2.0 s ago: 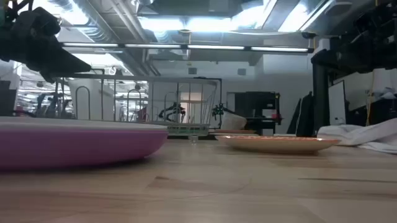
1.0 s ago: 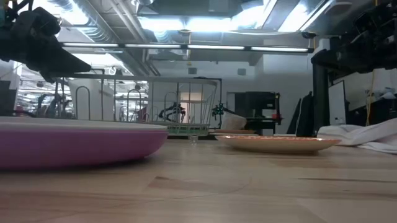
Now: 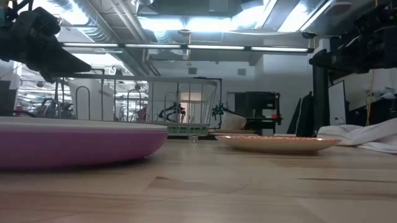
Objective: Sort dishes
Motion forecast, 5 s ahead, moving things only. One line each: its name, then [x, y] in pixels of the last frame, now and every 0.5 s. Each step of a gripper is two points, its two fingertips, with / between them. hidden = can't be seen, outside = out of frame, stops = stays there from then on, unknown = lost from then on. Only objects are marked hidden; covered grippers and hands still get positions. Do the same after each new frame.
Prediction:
robot's left gripper: [91, 69]/[91, 69] [91, 69]/[91, 69] [91, 69]/[91, 69] [91, 68]/[91, 68] [92, 36]/[92, 36] [91, 34]/[91, 34] [91, 33]/[91, 33] [91, 33]/[91, 33] [91, 34]/[91, 34] [91, 39]/[91, 39] [90, 41]/[90, 41]
robot's right gripper: [313, 61]/[309, 63] [313, 57]/[310, 59] [319, 19]/[314, 28] [309, 16]/[305, 27] [293, 37]/[292, 46] [290, 48]/[289, 57] [289, 48]/[289, 64] [283, 52]/[285, 67] [300, 99]/[314, 108] [301, 123]/[316, 131] [297, 139]/[312, 147]

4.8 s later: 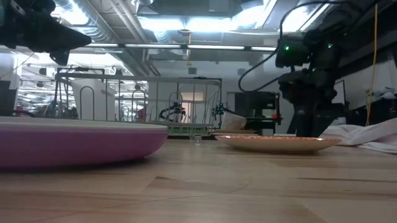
orange patterned plate: [278, 143] [275, 143] [269, 142] [251, 139] [242, 127] [241, 88] [240, 49] [207, 24] [201, 25] [204, 46] [206, 64]
robot's right gripper: [296, 129]/[311, 138] [293, 141]/[308, 151] [293, 143]/[300, 149] [274, 134]/[276, 136] [273, 124]/[273, 125] [276, 113]/[276, 113] [265, 79]/[265, 79] [232, 28]/[232, 28] [229, 17]/[229, 17] [231, 36]/[231, 36] [230, 51]/[230, 51]

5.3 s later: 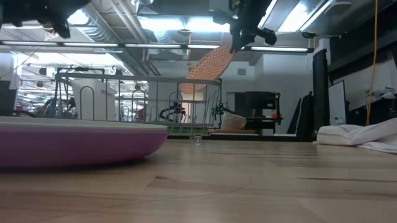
orange patterned plate: [208, 69] [207, 77] [206, 79] [205, 79] [200, 79] [188, 72] [183, 65] [178, 57] [174, 50] [169, 52] [162, 57]
robot's left gripper: outside outside outside outside [185, 18]/[185, 18] [183, 34]/[186, 35] [176, 43]/[179, 48] [172, 47]/[174, 55] [165, 48]/[167, 56] [165, 50]/[165, 51] [164, 53]/[164, 54]
robot's right gripper: [233, 53]/[233, 53] [230, 61]/[230, 61] [229, 60]/[229, 60] [229, 60]/[229, 60] [226, 63]/[226, 63] [216, 57]/[216, 57] [210, 53]/[210, 53] [203, 49]/[203, 49] [198, 45]/[198, 45] [196, 44]/[198, 47] [199, 43]/[204, 49]

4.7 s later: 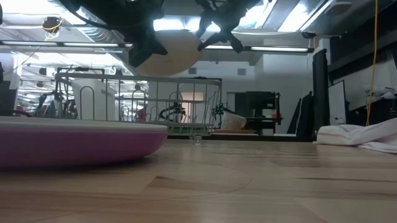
orange patterned plate: [166, 53] [159, 60] [164, 55] [184, 69] [190, 89] [190, 95] [191, 102] [189, 103] [185, 103] stops
wire dish rack: [139, 107] [139, 107] [139, 107] [139, 107] [139, 107] [139, 107] [140, 107] [137, 107] [132, 107] [128, 107] [128, 107]
robot's left gripper: [165, 50]/[165, 51] [163, 54]/[163, 55] [170, 37]/[171, 36] [182, 47]/[183, 47] [185, 65]/[186, 64] [187, 76]/[189, 75] [189, 78]/[190, 77] [187, 76]/[188, 76] [184, 74]/[185, 74] [183, 76]/[185, 75] [182, 78]/[184, 77]
robot's right gripper: [194, 42]/[199, 48] [205, 42]/[211, 47] [232, 30]/[238, 32] [252, 37]/[257, 36] [255, 39]/[260, 37] [251, 53]/[256, 52] [240, 95]/[245, 94] [222, 115]/[227, 115] [209, 114]/[214, 115] [204, 110]/[209, 112] [203, 109]/[208, 110]

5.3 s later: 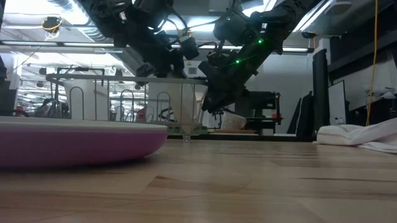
orange patterned plate: [184, 104] [186, 105] [190, 105] [193, 105] stops
white plate: [56, 135] [56, 135] [56, 135] [56, 135] [56, 135] [56, 135] [56, 135] [56, 135] [56, 135] [56, 131] [71, 127]
pink plate: [55, 146] [55, 146] [55, 146] [55, 146] [55, 146] [55, 146] [55, 146] [55, 146] [55, 146] [56, 144] [71, 142]
robot's left gripper: [182, 78]/[185, 77] [186, 78]/[192, 74] [189, 77]/[197, 70] [193, 76]/[201, 72] [197, 71]/[205, 67] [193, 38]/[200, 33] [171, 19]/[173, 12] [136, 54]/[130, 47] [122, 104]/[117, 104] [113, 137]/[107, 140] [117, 133]/[117, 133]
robot's right gripper: [204, 108]/[209, 110] [204, 108]/[209, 110] [203, 108]/[208, 110] [208, 113]/[214, 115] [221, 122]/[227, 124] [225, 125]/[231, 127] [226, 125]/[232, 127] [221, 112]/[225, 116] [202, 90]/[207, 97] stops

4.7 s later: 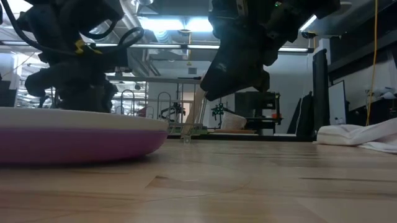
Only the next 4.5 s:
white plate: [56, 129] [81, 126] [105, 123] [78, 124] [110, 113] [136, 104] [138, 62] [140, 17] [150, 6] [157, 8]
pink plate: [56, 143] [81, 141] [106, 140] [78, 141] [96, 144] [113, 148] [116, 150] stops
robot's left gripper: [114, 136]/[110, 137] [127, 126]/[127, 126] [151, 103]/[151, 103] [150, 94]/[150, 94] [161, 83]/[161, 83] [170, 71]/[170, 71] [168, 27]/[168, 27] outside outside outside
robot's right gripper: [202, 90]/[207, 98] [202, 90]/[207, 98] [202, 90]/[207, 98] [204, 92]/[208, 98] [196, 84]/[200, 91] [198, 105]/[202, 110] [198, 85]/[202, 90] [213, 57]/[217, 63] [209, 28]/[214, 36] outside

